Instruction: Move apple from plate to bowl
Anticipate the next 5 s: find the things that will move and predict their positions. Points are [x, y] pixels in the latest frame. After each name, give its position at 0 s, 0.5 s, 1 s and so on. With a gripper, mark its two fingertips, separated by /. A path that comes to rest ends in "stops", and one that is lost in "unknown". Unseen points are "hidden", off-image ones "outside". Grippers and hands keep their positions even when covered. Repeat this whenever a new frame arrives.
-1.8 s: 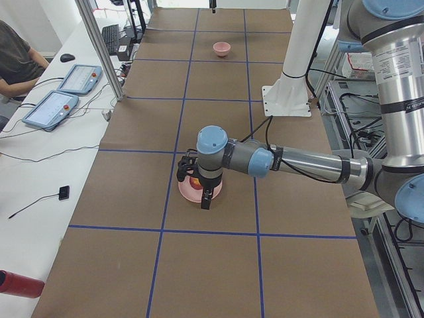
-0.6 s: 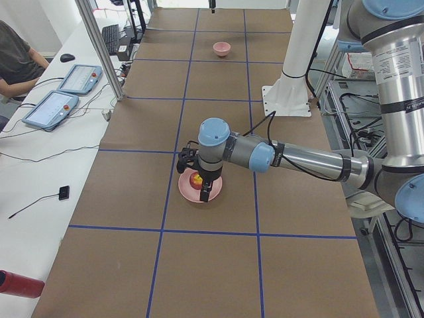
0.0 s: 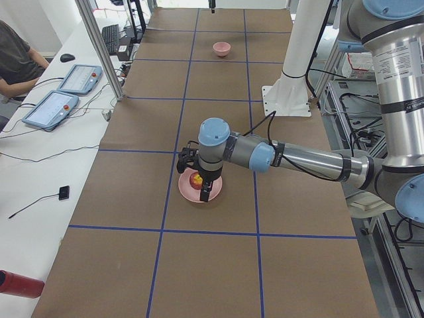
small pink bowl: [222, 49] [222, 49] [222, 49] [222, 49] [222, 49] [222, 49] [222, 49] [221, 49] [221, 50] [217, 52] [211, 57]
robot's right gripper: [212, 14]/[210, 9] [212, 14]/[210, 9] [212, 14]/[209, 9] [212, 14]/[210, 9] [213, 15]/[211, 10] [213, 16]/[211, 12] [214, 31]/[213, 27] [217, 44]/[216, 39] [219, 46]/[218, 44] [217, 44]/[217, 44] [211, 50]/[211, 50]

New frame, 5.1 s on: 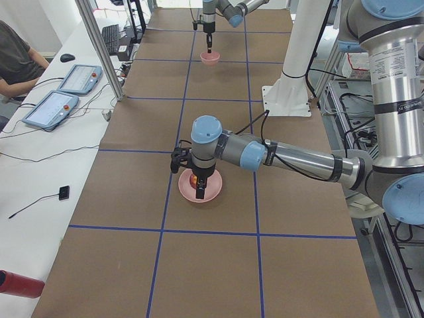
small pink bowl: [210, 58] [202, 72] [195, 85] [191, 93] stops
robot's left gripper: [200, 197]/[203, 176] [198, 196]/[201, 175] [198, 196]/[201, 175] [198, 196]/[201, 175] [198, 195]/[200, 174] [197, 178]/[198, 160] [196, 179]/[197, 162] [194, 182]/[196, 165] [195, 181]/[196, 164] [195, 185]/[197, 169] [196, 188]/[198, 172]
robot's right gripper: [209, 53]/[209, 53] [195, 73]/[195, 73] [191, 84]/[191, 84] [192, 87]/[192, 86] [190, 86]/[191, 82] [195, 55]/[197, 50] [202, 45]/[204, 41] [204, 39]/[206, 34] [204, 29]/[208, 25] [210, 27]/[214, 22] [211, 27]/[215, 22]

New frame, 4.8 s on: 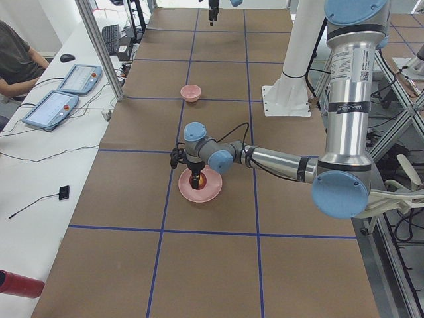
red and yellow apple: [198, 181] [198, 181] [198, 180] [198, 160] [197, 138] [194, 113] [190, 88] [190, 85] [191, 88] stops
robot's left gripper: [196, 188]/[198, 172] [196, 187]/[198, 171] [197, 187]/[199, 172] [198, 181]/[200, 168] [197, 132]/[196, 121] [197, 94]/[196, 85] [190, 87]/[189, 78] [192, 90]/[191, 81] [192, 91]/[191, 83] stops

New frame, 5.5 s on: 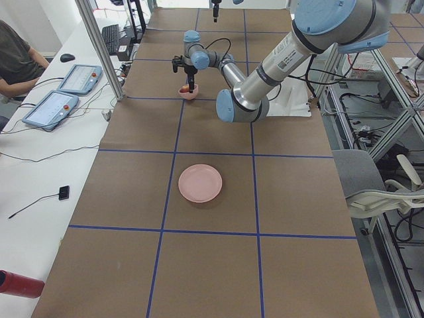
robot's left gripper: [191, 93]/[191, 84] [193, 91]/[192, 81] [195, 102]/[197, 91] [192, 128]/[197, 115] [193, 163]/[202, 148] [197, 171]/[206, 154] [195, 170]/[203, 153] [196, 180]/[202, 161] [195, 183]/[199, 164] [194, 186]/[197, 167] [190, 189]/[194, 170]
robot's right gripper: [215, 23]/[216, 18] [214, 23]/[215, 18] [213, 20]/[214, 15] [212, 17]/[213, 12] [211, 17]/[212, 12] [211, 17]/[212, 12] [212, 15]/[212, 10] [211, 10]/[211, 4] stops

